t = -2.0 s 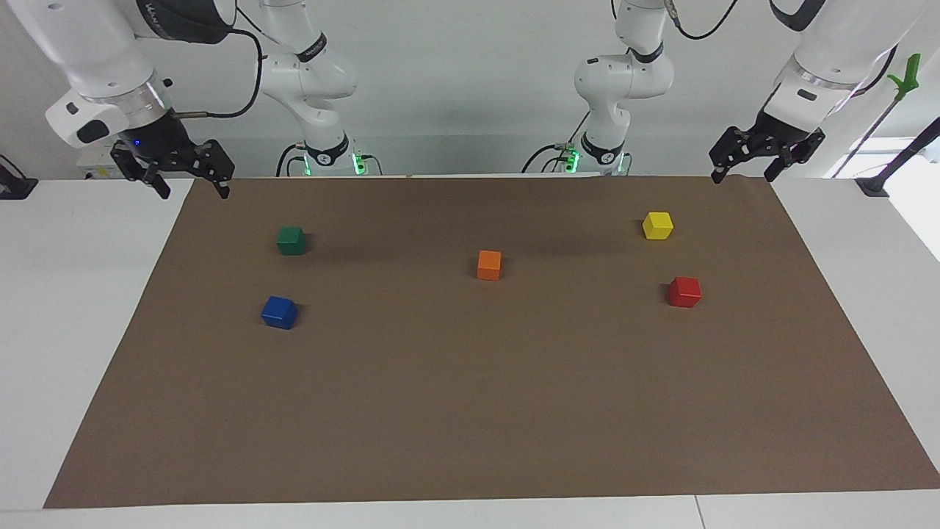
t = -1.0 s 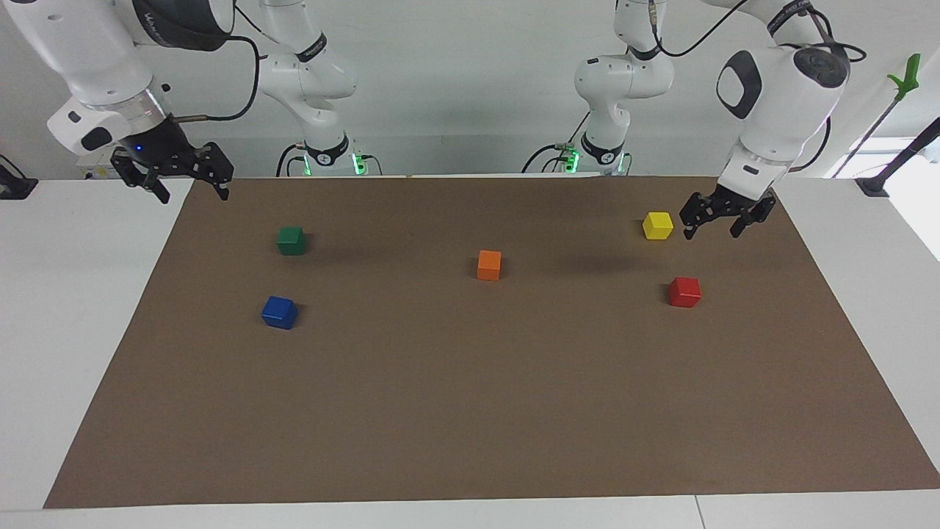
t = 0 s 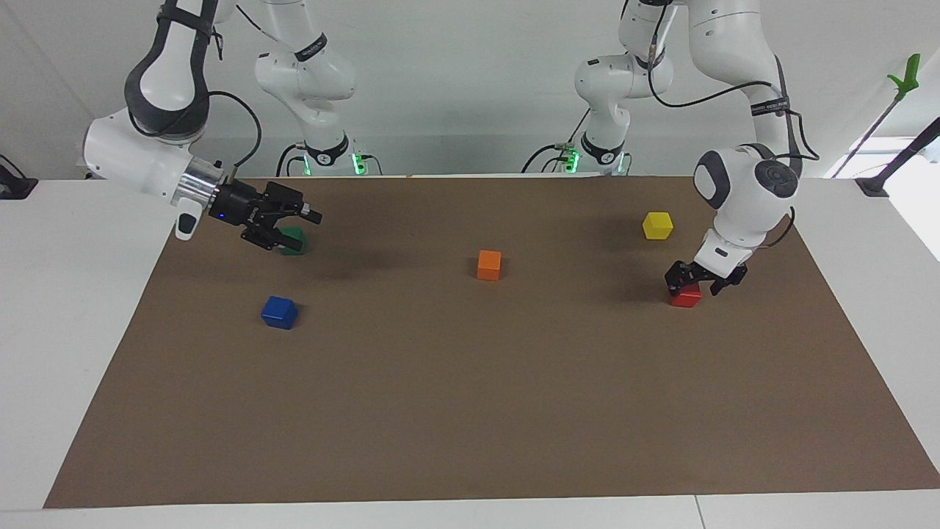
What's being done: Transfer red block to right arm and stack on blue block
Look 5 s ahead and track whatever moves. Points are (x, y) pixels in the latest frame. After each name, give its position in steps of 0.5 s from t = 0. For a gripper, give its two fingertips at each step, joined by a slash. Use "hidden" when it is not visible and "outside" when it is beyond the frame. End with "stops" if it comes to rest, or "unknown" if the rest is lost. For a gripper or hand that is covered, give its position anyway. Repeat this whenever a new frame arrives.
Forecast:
red block: (684, 292) (684, 292) (662, 258) (638, 222) (577, 201) (526, 184) (503, 178) (493, 176) stops
robot's left gripper: (676, 293)/(714, 291) (672, 293)/(703, 291) (661, 279)/(680, 271) (631, 228)/(639, 212) (554, 199)/(553, 178) (522, 199)/(516, 178) (506, 193)/(500, 172) (490, 189)/(486, 168) (491, 189)/(486, 168) (491, 188)/(486, 168) (496, 185)/(488, 150)
robot's right gripper: (303, 246)/(321, 221) (358, 227)/(360, 195) (415, 202)/(395, 173) (458, 177)/(428, 153) (477, 173)/(444, 156) (490, 184)/(458, 170) (497, 187)/(466, 172) (510, 183)/(478, 168) (509, 180)/(484, 168) (508, 178)/(488, 168) (511, 181)/(491, 171)

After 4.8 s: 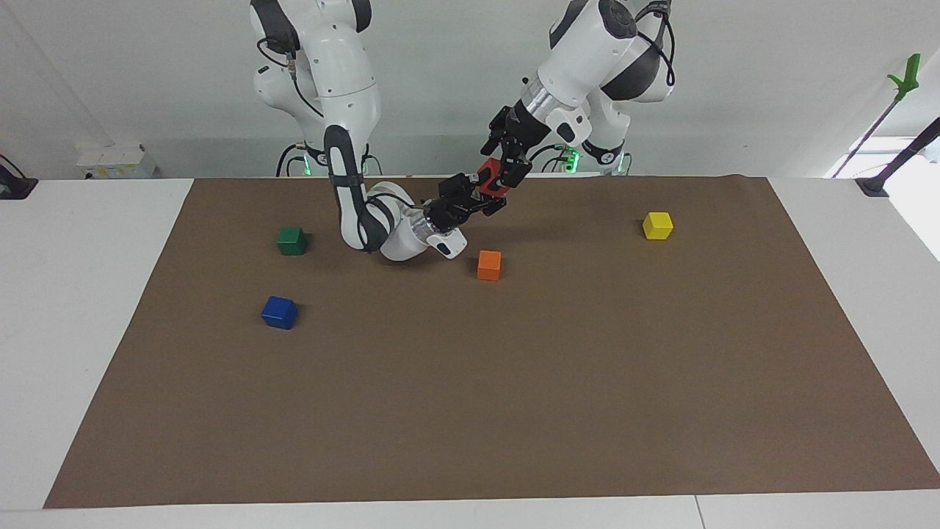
red block: (493, 178) (495, 188) (474, 195) (443, 189) (399, 171) (345, 183) (304, 218) (275, 257) (272, 285) (275, 295) (272, 300)
robot's left gripper: (491, 189)/(484, 157) (526, 176)/(523, 142) (631, 199)/(636, 172) (672, 223)/(699, 206) (696, 221)/(735, 211) (709, 228)/(752, 219) (686, 230)/(730, 223) (698, 233)/(741, 225) (699, 226)/(744, 219) stops
robot's right gripper: (510, 181)/(491, 172) (512, 191)/(496, 180) (493, 201)/(481, 188) (458, 192)/(456, 176) (406, 181)/(413, 164) (351, 197)/(369, 187) (282, 222)/(308, 220) (263, 266)/(290, 268) (262, 295)/(288, 298) (266, 304)/(290, 306) (261, 309)/(286, 312)

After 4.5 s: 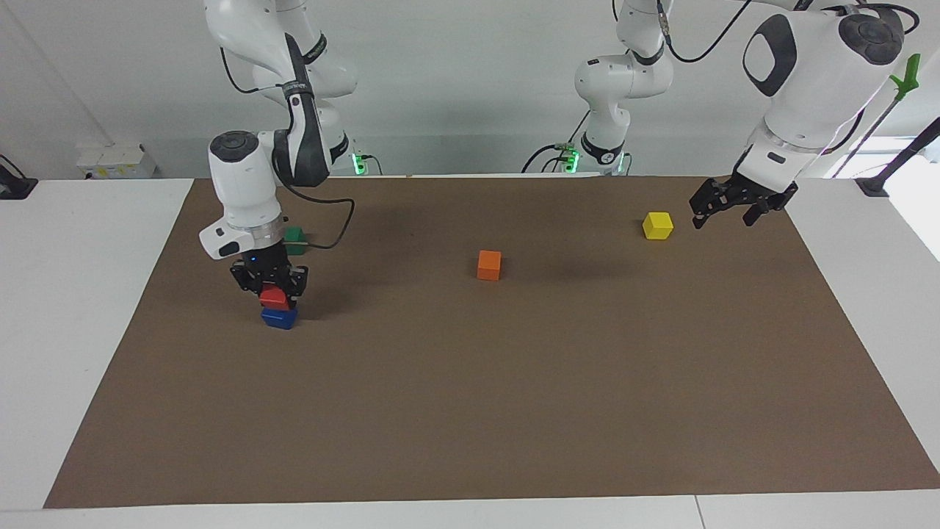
robot's right gripper: (266, 304)/(291, 306) (261, 309)/(286, 312) (259, 315)/(283, 318) (260, 314)/(283, 319) (259, 313)/(285, 318) (251, 309)/(290, 317) (234, 292)/(276, 302) (205, 244)/(254, 254) (195, 213)/(248, 216) (188, 184)/(244, 185) (184, 162)/(241, 162)

